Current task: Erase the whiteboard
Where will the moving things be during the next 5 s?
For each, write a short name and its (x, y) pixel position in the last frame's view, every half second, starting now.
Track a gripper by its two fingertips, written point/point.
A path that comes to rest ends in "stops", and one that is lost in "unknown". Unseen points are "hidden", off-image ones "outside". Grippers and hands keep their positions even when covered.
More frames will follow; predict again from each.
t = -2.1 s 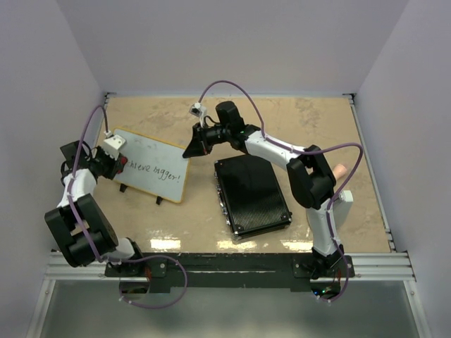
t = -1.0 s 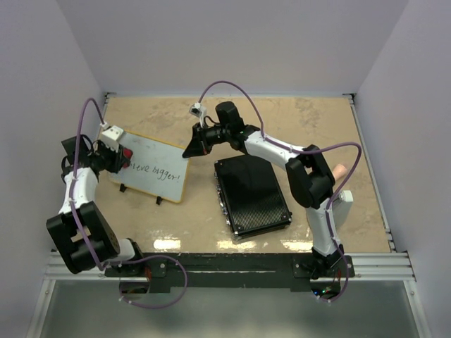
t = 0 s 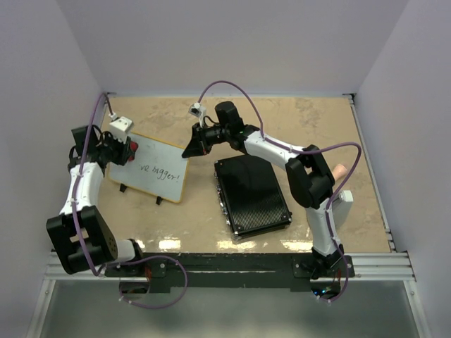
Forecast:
red bone-shaped eraser: (132, 150) (137, 168) (137, 153) (144, 172) (147, 152) (150, 172) (152, 159) (152, 159) (154, 162) (156, 174) (160, 174)
robot's left gripper: (129, 150)/(133, 152) (136, 174)/(139, 176) (133, 146)/(137, 149) (141, 173)/(145, 176) (146, 154)/(150, 157) (147, 167)/(150, 170) (150, 162)/(153, 165) (148, 158)/(151, 161) (152, 172)/(155, 175) (150, 153)/(153, 157) (157, 180)/(160, 183)

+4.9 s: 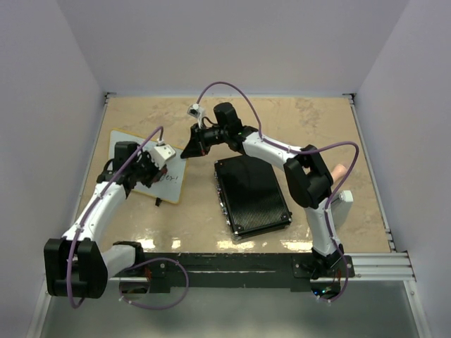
red bone-shaped eraser: (160, 173) (161, 177) (164, 178) (164, 182) hidden hidden hidden hidden hidden hidden hidden
robot's left gripper: (157, 171)/(160, 174) (158, 166)/(161, 169) (162, 179)/(164, 183) (162, 167)/(164, 171) (168, 179)/(170, 183) (171, 161)/(174, 165) (170, 181)/(172, 185) (173, 164)/(175, 168) (171, 182)/(173, 186) (174, 164)/(176, 168) (170, 184)/(172, 189)

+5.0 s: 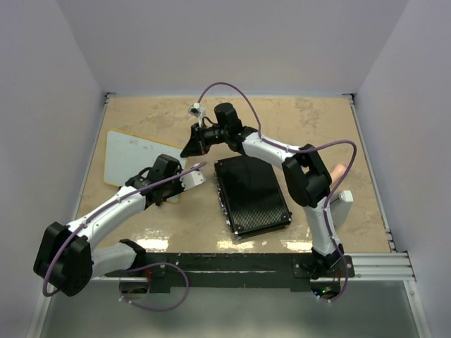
red bone-shaped eraser: hidden hidden hidden (149, 156) (150, 140) (178, 175) (192, 207) (196, 207) (198, 204) (201, 202) (209, 216)
robot's left gripper: (170, 184)/(172, 188) (164, 167)/(167, 171) (147, 174)/(151, 177) (145, 164)/(149, 168) (147, 135)/(151, 138) (176, 164)/(178, 168) (191, 204)/(192, 210) (192, 195)/(197, 211) (194, 190)/(198, 205) stops
robot's right gripper: (181, 156)/(181, 156) (180, 156)/(181, 155) (180, 156)/(180, 156) (179, 157)/(180, 156) (176, 166)/(179, 162) (190, 145)/(198, 138) (215, 142)/(224, 134) (217, 147)/(226, 140) (224, 182)/(225, 181) (209, 197)/(209, 197) (203, 200)/(203, 200)

